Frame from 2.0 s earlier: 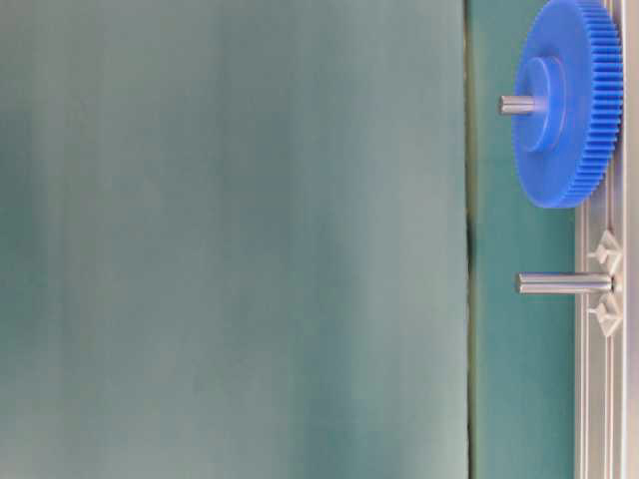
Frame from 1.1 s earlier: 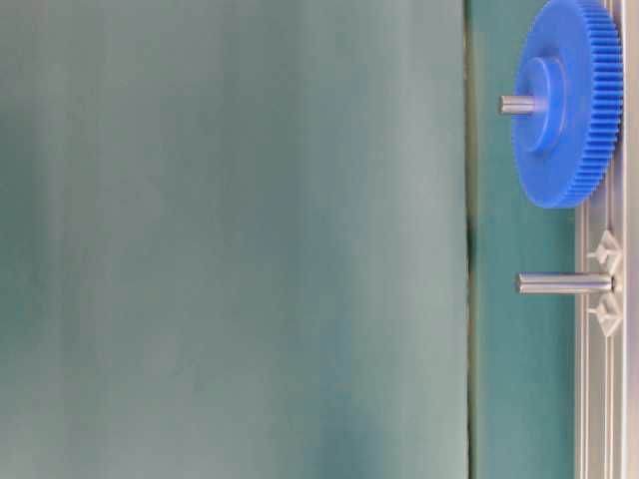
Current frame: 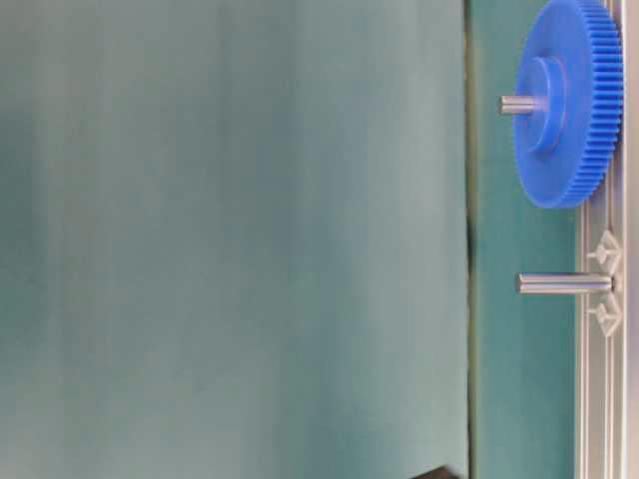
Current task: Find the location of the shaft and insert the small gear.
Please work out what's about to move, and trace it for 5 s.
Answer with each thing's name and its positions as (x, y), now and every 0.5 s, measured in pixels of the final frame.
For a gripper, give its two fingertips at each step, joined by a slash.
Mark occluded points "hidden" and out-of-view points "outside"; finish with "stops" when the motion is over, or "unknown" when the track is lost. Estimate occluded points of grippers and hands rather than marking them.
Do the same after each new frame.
black robot gripper: (452, 475)/(447, 470) (511, 442)/(506, 436) (569, 409)/(564, 403) (617, 393)/(614, 385) (637, 397)/(637, 387) outside outside outside outside outside outside

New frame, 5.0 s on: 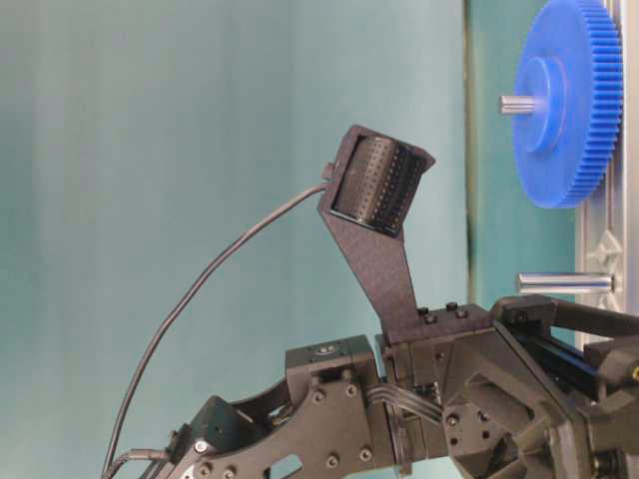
small blue gear: hidden hidden hidden hidden (619, 363) (530, 340) (470, 310) (438, 285) (445, 284) (470, 279) (500, 284)
black robot gripper: outside outside outside outside (634, 377)/(615, 346) (525, 349)/(514, 324) (463, 317)/(456, 295) (431, 290)/(427, 274) (440, 287)/(436, 274) (465, 280)/(460, 270) (496, 286)/(490, 275)

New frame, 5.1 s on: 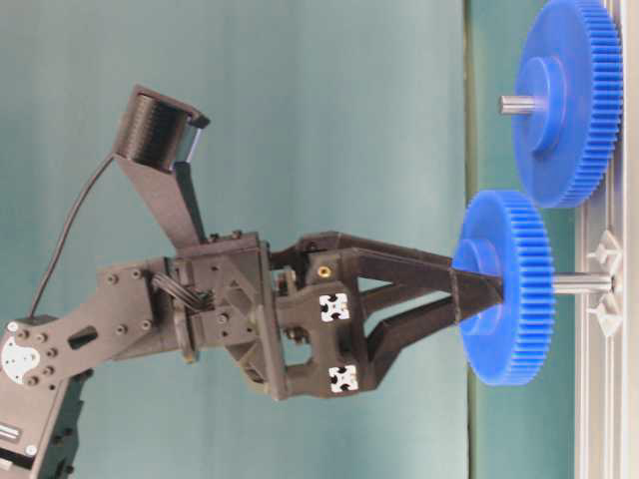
small blue gear: (506, 287) (524, 289) (522, 274) (515, 280) stops
black robot gripper: (502, 289)/(495, 278) (523, 291)/(514, 279) (520, 272)/(513, 267) (519, 273)/(512, 266) (516, 281)/(509, 271) (513, 289)/(505, 276) stops

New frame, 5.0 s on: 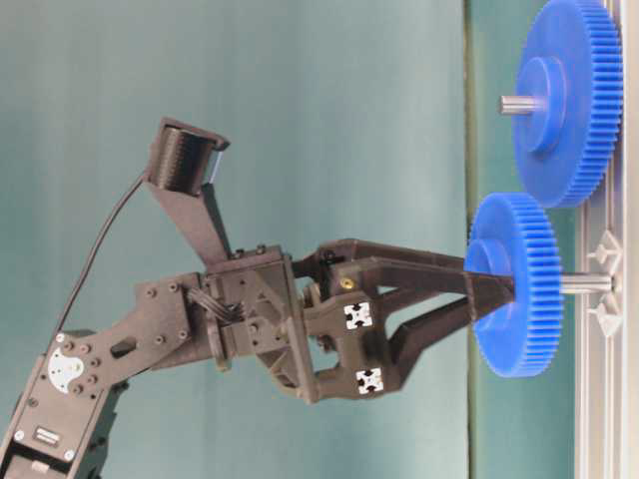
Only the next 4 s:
small blue gear: (514, 284) (543, 284) (562, 284) stops
black robot gripper: (514, 288)/(506, 277) (496, 279)/(491, 270) (476, 273)/(475, 266) (466, 274)/(466, 268) (467, 286)/(467, 278) (416, 290)/(421, 285) (419, 297)/(422, 292) stops

